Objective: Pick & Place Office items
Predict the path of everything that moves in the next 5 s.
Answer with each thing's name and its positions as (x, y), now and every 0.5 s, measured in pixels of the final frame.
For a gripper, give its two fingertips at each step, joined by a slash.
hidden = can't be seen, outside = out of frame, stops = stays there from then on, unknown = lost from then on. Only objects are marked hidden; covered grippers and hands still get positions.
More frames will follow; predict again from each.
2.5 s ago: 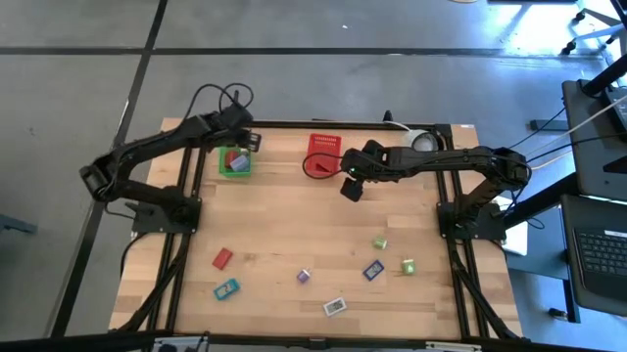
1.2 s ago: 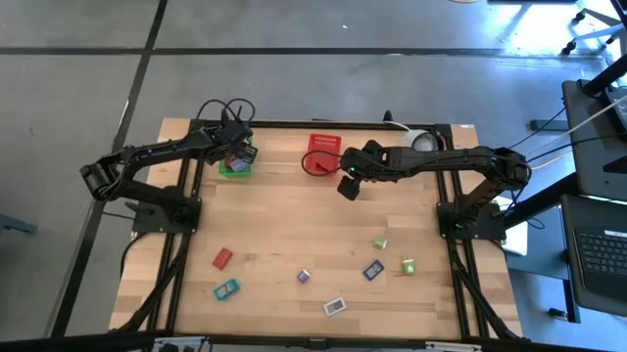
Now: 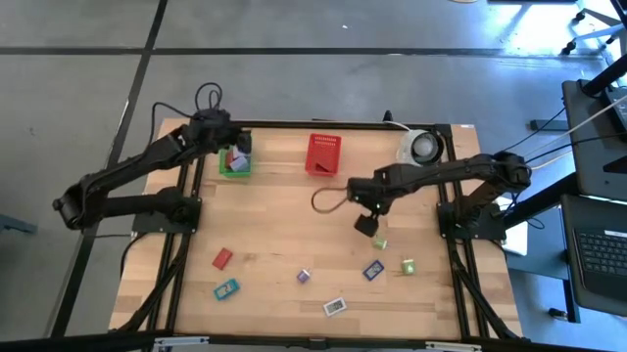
dark blue rectangular eraser: (373, 270) (373, 270) (373, 270) (373, 270) hidden hidden hidden hidden (317, 160) (318, 154) (318, 147)
robot's left gripper: (242, 128)/(251, 131) (246, 127)/(254, 130) (250, 131)/(258, 133) (260, 145)/(267, 147) (263, 152)/(270, 155) (264, 155)/(271, 158) (266, 160)/(273, 163) (265, 158)/(272, 161) (265, 146)/(272, 150) (261, 128)/(269, 133) (263, 127)/(271, 133)
robot's right gripper: (365, 226)/(374, 210) (378, 251)/(383, 234) (377, 273)/(371, 257) (377, 275)/(369, 259) (373, 279)/(365, 263) (371, 277)/(364, 264) (365, 266)/(363, 256) (334, 206)/(339, 196) (312, 166)/(318, 156) (313, 146)/(320, 138) (314, 150)/(322, 145)

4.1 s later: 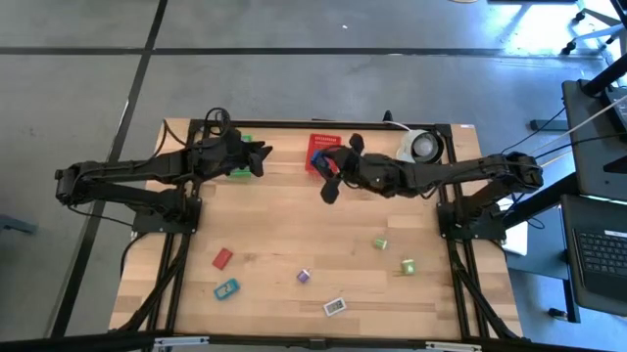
dark blue rectangular eraser: (317, 160) (318, 152) (318, 147) hidden hidden hidden (319, 164) stops
robot's left gripper: (265, 143)/(272, 147) (260, 124)/(269, 130) (264, 129)/(272, 135) (264, 133)/(271, 139) (267, 155)/(273, 161) (259, 203)/(264, 207) (220, 234)/(229, 236) (214, 248)/(225, 253) (219, 257)/(235, 264) (225, 255)/(241, 262) (219, 247)/(235, 256)
robot's right gripper: (312, 161)/(318, 151) (312, 148)/(319, 140) (314, 153)/(321, 148) (314, 156)/(321, 152) (311, 160)/(322, 153) (318, 152)/(330, 142) (333, 151)/(345, 140) (335, 153)/(347, 141) (338, 152)/(350, 139) (347, 146)/(360, 134) (345, 148)/(359, 136)

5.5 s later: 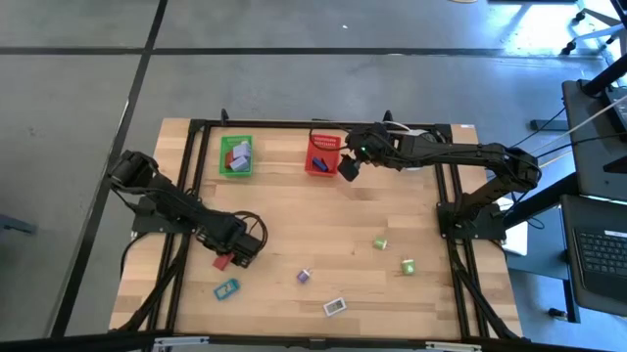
red rectangular eraser: (223, 259) (228, 260) (273, 231) (315, 173) (320, 156) (309, 155) hidden hidden hidden hidden (317, 166)
robot's left gripper: (218, 251)/(233, 260) (225, 255)/(233, 259) (277, 220)/(285, 224) (315, 163)/(321, 169) (325, 148)/(327, 159) (313, 145)/(318, 152) (322, 149)/(327, 156) (322, 150)/(327, 158) (323, 145)/(330, 157) (283, 201)/(290, 213) (240, 266)/(249, 278)

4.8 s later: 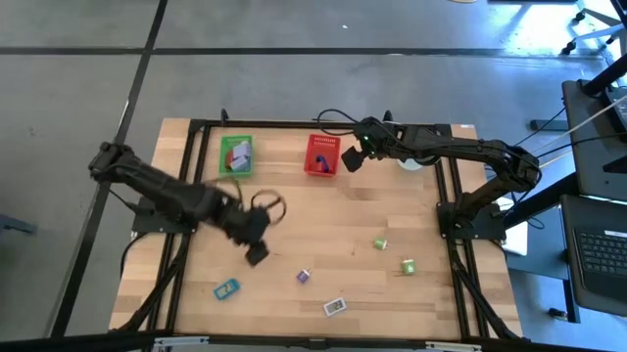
teal eraser with label: (226, 288) hidden hidden hidden hidden hidden hidden hidden hidden (273, 204) (291, 189)
robot's left gripper: (257, 242)/(265, 254) (225, 274)/(236, 286) (224, 275)/(233, 289) (227, 278)/(235, 292) (228, 277)/(237, 291) (227, 278)/(235, 292) (227, 278)/(235, 292) (227, 279)/(232, 288) (236, 272)/(241, 280) (268, 209)/(275, 216) (288, 178)/(297, 185)

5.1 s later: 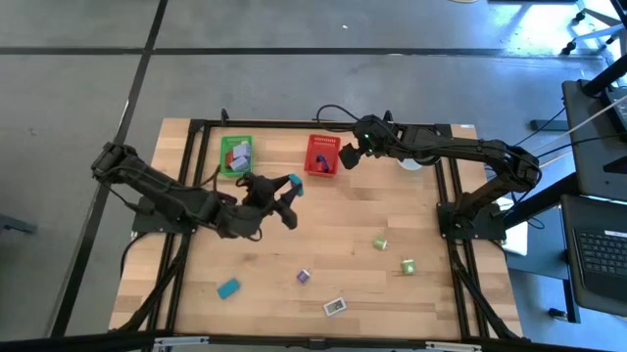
teal eraser with label: (296, 185) (305, 174) (313, 161) (320, 154) (319, 156) (318, 161) stops
robot's left gripper: (292, 176)/(300, 183) (302, 164)/(309, 172) (311, 150)/(318, 157) (321, 146)/(326, 153) (321, 150)/(326, 158) (321, 144)/(327, 155) (275, 201)/(282, 212) (246, 253)/(256, 262) (229, 273)/(242, 284) (232, 277)/(247, 290) (232, 281)/(245, 295)
robot's right gripper: (344, 148)/(357, 138) (343, 147)/(356, 138) (342, 139)/(355, 128) (345, 127)/(360, 121) (346, 127)/(361, 120) (346, 127)/(361, 120) (350, 133)/(364, 125) stops

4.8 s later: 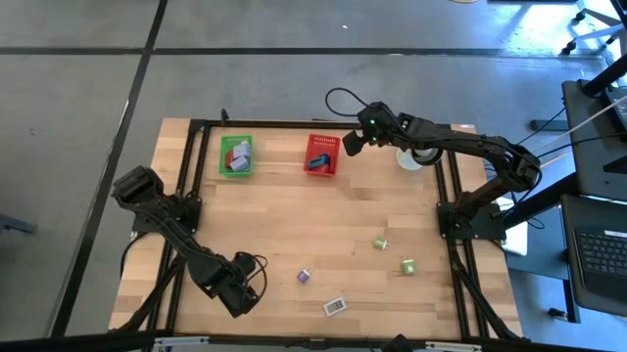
plain teal eraser: hidden hidden hidden hidden hidden (273, 239) (278, 204) (292, 186) (305, 169) (318, 151) (319, 153)
robot's left gripper: (234, 280)/(247, 294) (226, 282)/(239, 297) (221, 287)/(233, 299) (227, 291)/(234, 297) (249, 272)/(256, 279) (269, 241)/(275, 247) (275, 205)/(281, 212) (292, 177)/(296, 185) (305, 153)/(308, 163) (316, 146)/(319, 154) (317, 154)/(321, 161)
robot's right gripper: (347, 136)/(361, 128) (347, 136)/(361, 128) (347, 136)/(361, 128) (347, 137)/(361, 129) (346, 139)/(359, 131) (337, 143)/(348, 134) (334, 118)/(344, 107) (342, 111)/(354, 98) (350, 109)/(364, 97) (354, 104)/(369, 92) (355, 102)/(370, 89)

